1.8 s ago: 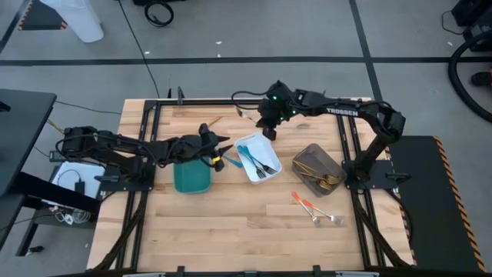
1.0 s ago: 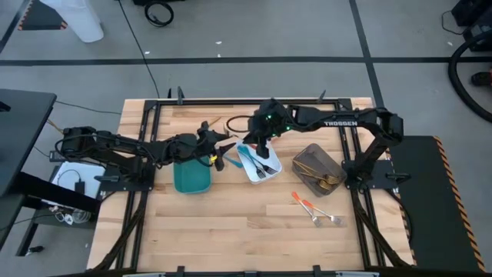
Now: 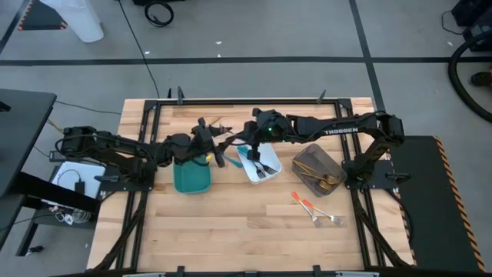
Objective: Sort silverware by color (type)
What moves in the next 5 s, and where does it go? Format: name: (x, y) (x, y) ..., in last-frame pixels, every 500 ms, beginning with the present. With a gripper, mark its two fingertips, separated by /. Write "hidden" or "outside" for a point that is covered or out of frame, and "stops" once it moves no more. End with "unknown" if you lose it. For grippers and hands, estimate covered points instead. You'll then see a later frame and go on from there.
orange-handled silver fork: (234, 136) (234, 137) (234, 137) (228, 143) (209, 155) (196, 157) (192, 163) (189, 170) (189, 172) (194, 175) (195, 174)
robot's left gripper: (232, 128)/(237, 137) (232, 127)/(236, 136) (235, 133)/(235, 134) (232, 140)/(232, 141) (215, 151)/(215, 152) (203, 156)/(203, 157) (196, 161)/(196, 161) (193, 169)/(193, 170) (191, 172)/(191, 173) (190, 172)/(193, 175) (203, 142)/(206, 147)
robot's right gripper: (236, 136)/(237, 135) (234, 138)/(234, 136) (233, 140)/(233, 138) (241, 147)/(242, 142) (245, 161)/(247, 152) (249, 181)/(250, 172) (248, 187)/(248, 179) stops

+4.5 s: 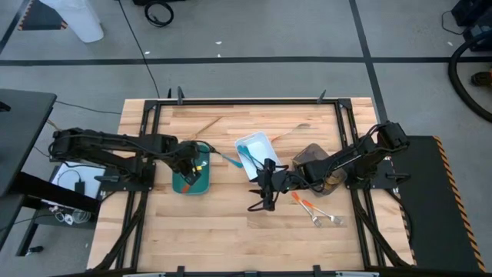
robot's left gripper: (190, 172)/(193, 175) (203, 142)/(206, 147) (198, 123)/(202, 128) (203, 121)/(207, 125) (204, 126)/(208, 129) (206, 128)/(210, 131) (212, 122)/(215, 126) (213, 121)/(216, 124) (208, 127)/(212, 130) (201, 131)/(204, 134) (200, 136)/(200, 136)

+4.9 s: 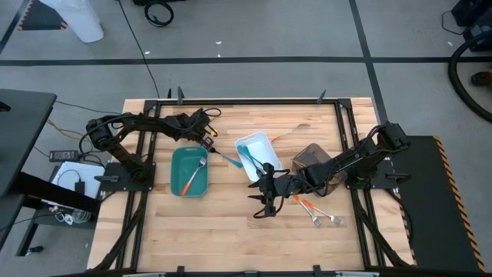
gold fork: (202, 129) (202, 129) (201, 129) (201, 129) (201, 129) (201, 129) (200, 129) (199, 129) (203, 127) (216, 127) (231, 135)
robot's left gripper: (200, 136)/(200, 136) (205, 134)/(205, 135) (210, 130)/(210, 130) (212, 130)/(213, 130) (200, 124)/(204, 128) (196, 127)/(200, 131) (194, 129)/(198, 133) (195, 134)/(195, 134) (200, 132)/(200, 133) (210, 129)/(211, 130) (225, 141)/(225, 142)
robot's right gripper: (248, 197)/(248, 188) (249, 197)/(250, 188) (250, 196)/(250, 187) (250, 196)/(250, 187) (250, 196)/(250, 187) (249, 195)/(249, 186) (249, 195)/(249, 186) (249, 196)/(249, 187) (249, 196)/(249, 187) (253, 187)/(254, 179) (255, 174)/(256, 165)

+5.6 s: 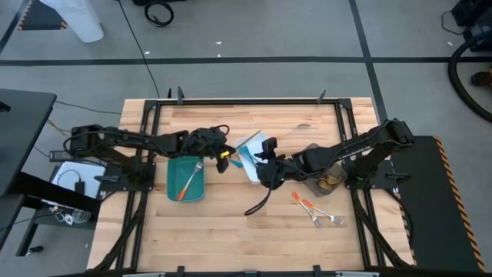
gold fork: (243, 143) (255, 148) (267, 152) (268, 154) (269, 156) (269, 156) (269, 154) (268, 152) (263, 151) (259, 147) (258, 142)
robot's left gripper: (235, 150)/(236, 151) (248, 153)/(248, 153) (254, 158)/(255, 159) (255, 161)/(255, 162) (254, 157)/(255, 164) (257, 160)/(258, 166) (257, 161)/(257, 162) (257, 158)/(257, 159) (255, 156)/(255, 157) (251, 151)/(251, 152) (252, 147)/(252, 148)
robot's right gripper: (257, 163)/(255, 155) (260, 157)/(258, 149) (262, 154)/(261, 149) (262, 154)/(262, 153) (268, 157)/(267, 156) (264, 152)/(264, 151) (263, 153)/(262, 152) (263, 154)/(261, 151) (263, 157)/(262, 147) (262, 172)/(263, 160) (263, 164)/(265, 153)

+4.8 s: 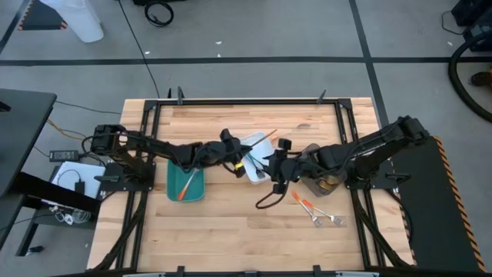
gold fork: (258, 142) (259, 141) (259, 139) (259, 138) (259, 138) (263, 140) (279, 146) (301, 154) (310, 163) (312, 169) (312, 172)
robot's left gripper: (252, 147)/(252, 148) (254, 146)/(254, 147) (255, 140)/(256, 141) (256, 140)/(256, 141) (257, 140)/(259, 143) (255, 143)/(259, 154) (253, 159)/(256, 170) (245, 164)/(248, 174) (240, 164)/(242, 174) stops
robot's right gripper: (262, 169)/(263, 159) (264, 155)/(267, 145) (261, 142)/(264, 133) (260, 136)/(263, 128) (261, 133)/(261, 132) (261, 137)/(261, 135) (269, 139)/(269, 138) (290, 146)/(291, 145) (306, 159)/(307, 157) (314, 165)/(314, 163) (311, 165)/(313, 159)

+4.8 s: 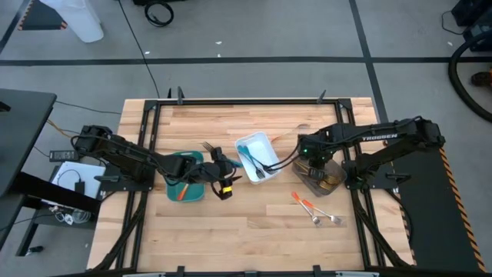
robot's left gripper: (239, 167)/(242, 177) (238, 172)/(240, 182) (228, 175)/(230, 185) (227, 175)/(229, 185) (227, 174)/(229, 184) (227, 171)/(229, 181) (227, 171)/(229, 181) (227, 171)/(229, 180) (227, 169)/(230, 178) (230, 166)/(233, 176) (234, 164)/(238, 176)
robot's right gripper: (312, 166)/(313, 163) (307, 163)/(309, 156) (292, 150)/(294, 144) (283, 142)/(285, 136) (282, 136)/(283, 130) (290, 136)/(290, 130) (292, 134)/(292, 133) (294, 129)/(294, 129) (288, 121)/(288, 121) (278, 133)/(278, 133) (277, 143)/(277, 143)

